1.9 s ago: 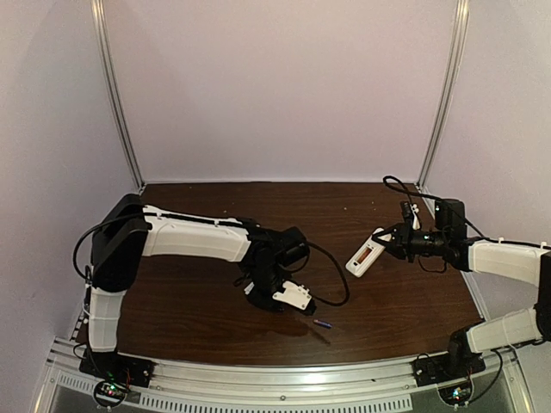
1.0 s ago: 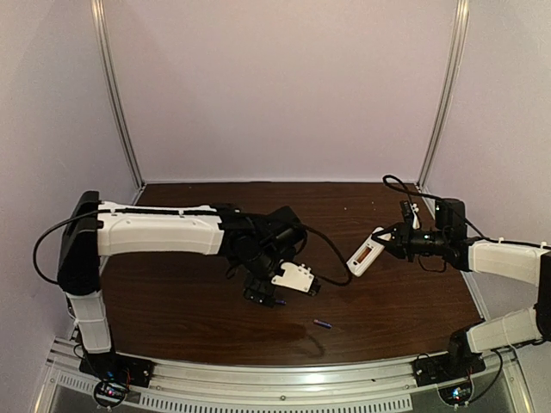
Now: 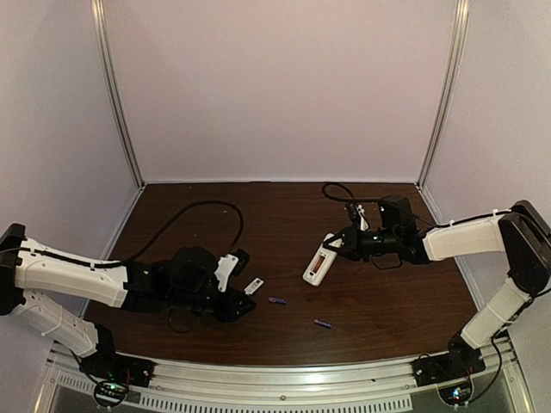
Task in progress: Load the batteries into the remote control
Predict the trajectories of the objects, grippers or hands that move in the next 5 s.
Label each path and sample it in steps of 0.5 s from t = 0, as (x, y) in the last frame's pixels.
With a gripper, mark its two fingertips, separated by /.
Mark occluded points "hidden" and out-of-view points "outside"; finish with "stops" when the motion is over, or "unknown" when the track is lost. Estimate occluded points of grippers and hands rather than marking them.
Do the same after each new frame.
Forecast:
white remote control: (323, 260) (307, 264) (301, 270) (295, 275) (299, 280) (315, 273) (332, 266) (344, 264) (340, 270) (326, 276) (319, 280)
purple battery: (277, 301) (277, 301) (277, 301) (277, 301) (277, 301) hidden hidden hidden hidden (304, 281) (309, 281)
robot's left gripper: (249, 302)/(255, 305) (268, 308)/(269, 308) (272, 304)/(273, 304) (268, 302)/(269, 302) (277, 295)/(277, 295) (264, 278)/(274, 282) (278, 303)/(290, 314) (284, 309)/(289, 315) (280, 301)/(282, 303) (296, 281)/(298, 282) (304, 286)/(306, 287)
robot's right gripper: (324, 245)/(327, 247) (307, 249)/(310, 252) (301, 255)/(304, 257) (295, 261)/(298, 263) (292, 272)/(295, 273) (309, 263)/(312, 265) (334, 251)/(337, 254) (346, 248)/(350, 250) (343, 255)/(346, 257) (328, 259)/(330, 262) (320, 265)/(323, 268)

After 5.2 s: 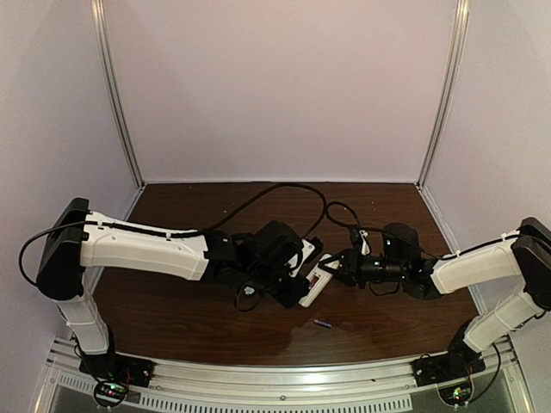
white remote control: (318, 281) (316, 281) (314, 283) (309, 287) (309, 293) (307, 294) (304, 303) (300, 312) (297, 315) stops
purple battery: (313, 281) (312, 283) (310, 284) (306, 287) (304, 295) (302, 298) hidden hidden hidden hidden hidden
robot's left gripper: (305, 290)/(307, 292) (305, 289)/(307, 291) (302, 288)/(304, 289) (296, 286)/(305, 291) (284, 270)/(308, 286) (273, 274)/(280, 302) (285, 316)/(281, 337) (291, 320)/(287, 335) (292, 326)/(288, 338) (294, 327)/(292, 334) (294, 328)/(293, 332)
robot's right gripper: (319, 265)/(321, 269) (318, 267)/(321, 270) (317, 267)/(319, 270) (312, 272)/(314, 275) (312, 276)/(314, 280) (307, 274)/(309, 277) (301, 285)/(304, 288) (296, 296)/(299, 298) (293, 298)/(296, 301) stops

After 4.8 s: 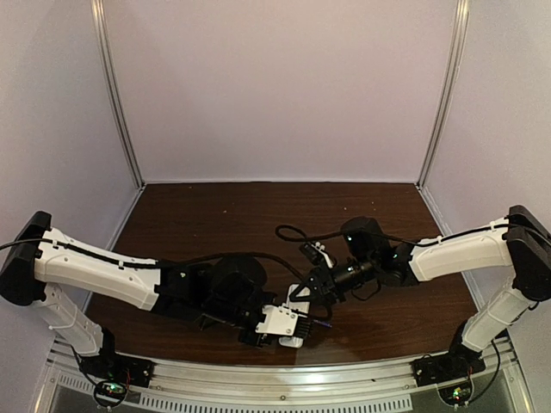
white remote control: (294, 316) (292, 319) (288, 324) (292, 312) (340, 259) (365, 260) (370, 257) (373, 263) (375, 262) (375, 257) (375, 250)
purple battery: hidden hidden (283, 332) (288, 320) (336, 264) (360, 264) (365, 262) (368, 268) (370, 267) (369, 262) (369, 255)
robot's left gripper: (294, 327)/(293, 332) (292, 328)/(291, 331) (290, 322)/(290, 322) (291, 314)/(288, 326) (307, 288)/(306, 312) (316, 312)/(315, 327) (320, 316)/(319, 328) (324, 320)/(323, 330) (325, 326)/(324, 329) (309, 330)/(309, 331) (301, 328)/(301, 331)
robot's right gripper: (290, 299)/(293, 302) (287, 298)/(290, 301) (281, 306)/(283, 309) (286, 295)/(288, 298) (343, 237)/(346, 240) (368, 244)/(369, 246) (373, 240)/(374, 241) (374, 246)/(376, 248) (376, 247)/(379, 249) (376, 239)/(378, 240) (378, 233)/(380, 234)

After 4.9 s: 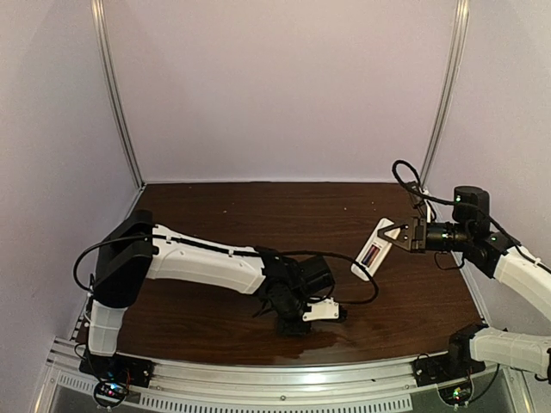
white remote control: (375, 250) (369, 250) (335, 260) (315, 259) (314, 255) (314, 256) (312, 260) (300, 276) (293, 293) (290, 296) (289, 299)
purple battery: (369, 255) (363, 256) (329, 264) (309, 263) hidden hidden hidden (294, 281) (288, 298) (285, 302) (284, 305)
purple battery: hidden (278, 300) (291, 225) (313, 252) (313, 252) (313, 254) hidden (299, 282) (292, 299) (289, 303) (288, 306)
robot's left gripper: (301, 328)/(301, 331) (278, 303)/(278, 306) (290, 228)/(292, 231) (312, 254)/(314, 256) (310, 254)/(312, 256) (310, 252)/(315, 257) (297, 242)/(314, 260) (280, 256)/(282, 282) (291, 292)/(289, 304) stops
robot's right gripper: (379, 233)/(380, 234) (372, 235)/(374, 236) (339, 243)/(340, 245) (320, 242)/(320, 245) (319, 237)/(319, 241) (318, 238)/(319, 242) (316, 243)/(316, 247) (301, 258)/(303, 260) (291, 275)/(293, 278) (287, 279)/(289, 281) (286, 282)/(288, 283)

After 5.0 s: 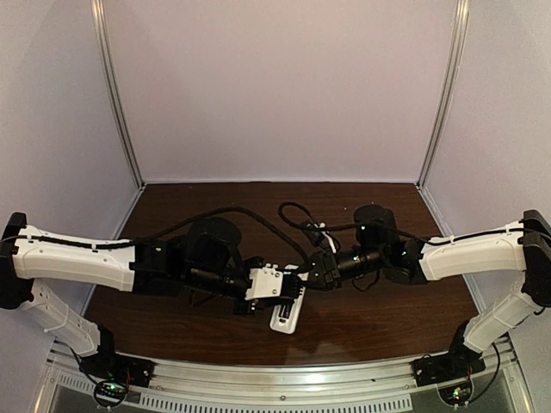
white remote control: (289, 299) (289, 300) (288, 301) (288, 302) (288, 303) (289, 301) (287, 293) (288, 291) (288, 286) (287, 279) (287, 278)
purple battery: (284, 305) (284, 306) (283, 307) (283, 309) (283, 310) (284, 310) hidden (283, 298) (282, 292) (281, 286) (281, 285)
purple battery: (288, 306) (288, 307) (288, 309) (287, 310) (287, 311) (288, 311) hidden (288, 299) (287, 294) (285, 288) (285, 287)
robot's left gripper: (293, 293)/(292, 302) (293, 288)/(292, 299) (292, 292)/(291, 301) (292, 296)/(292, 301) (295, 301)/(295, 304) (297, 302)/(297, 304) (302, 303)/(301, 305) (290, 296)/(288, 313) (256, 248)/(270, 286) (274, 269)/(285, 286) (282, 273)/(289, 284)
robot's right gripper: (286, 282)/(288, 283) (286, 282)/(288, 284) (285, 285)/(287, 286) (284, 283)/(286, 285) (284, 284)/(286, 286) (285, 284)/(287, 286) (283, 272)/(284, 274) (286, 273)/(287, 274) (287, 268)/(288, 269) (285, 260)/(286, 261) (285, 261)/(286, 261)

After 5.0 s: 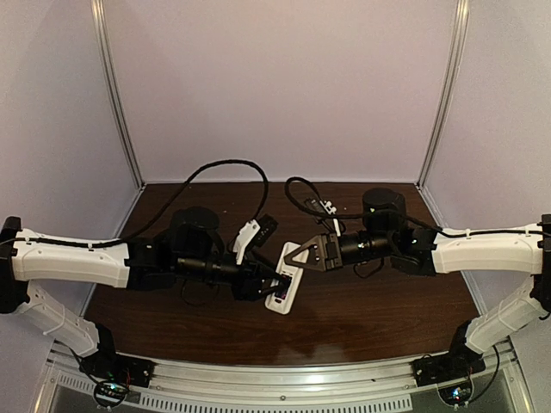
white remote control: (287, 278) (297, 270) (318, 257) (327, 263) (328, 264) (327, 265) (323, 268) (312, 263) (311, 267) (311, 271) (311, 274)
purple battery: (281, 285) (291, 276) (312, 262) (321, 267) (322, 268) (320, 270) (316, 272) (305, 268) (304, 271) (304, 276) (304, 278)
purple battery: (285, 286) (296, 278) (316, 264) (324, 269) (326, 270) (324, 271) (320, 274) (308, 269) (307, 272) (307, 276) (307, 279)
white battery cover: hidden hidden (254, 286) (254, 286) (254, 286) (255, 279) (256, 266) (288, 259) (302, 269) stops
robot's left gripper: (282, 273)/(289, 283) (283, 270)/(291, 280) (250, 250)/(267, 266) (235, 281)/(254, 296) (243, 280)/(257, 291) (246, 285)/(254, 293) (247, 269)/(253, 274) (279, 265)/(284, 271) (289, 272)/(294, 279) (288, 275)/(294, 282) (292, 275)/(298, 282)
robot's right gripper: (285, 261)/(286, 261) (287, 259)/(289, 259) (321, 239)/(323, 240) (330, 248)/(333, 250) (331, 247)/(333, 249) (331, 246)/(333, 248) (326, 251)/(328, 254) (316, 247)/(318, 251) (315, 252)/(317, 254) (315, 257)/(317, 259) (315, 259)/(318, 262)

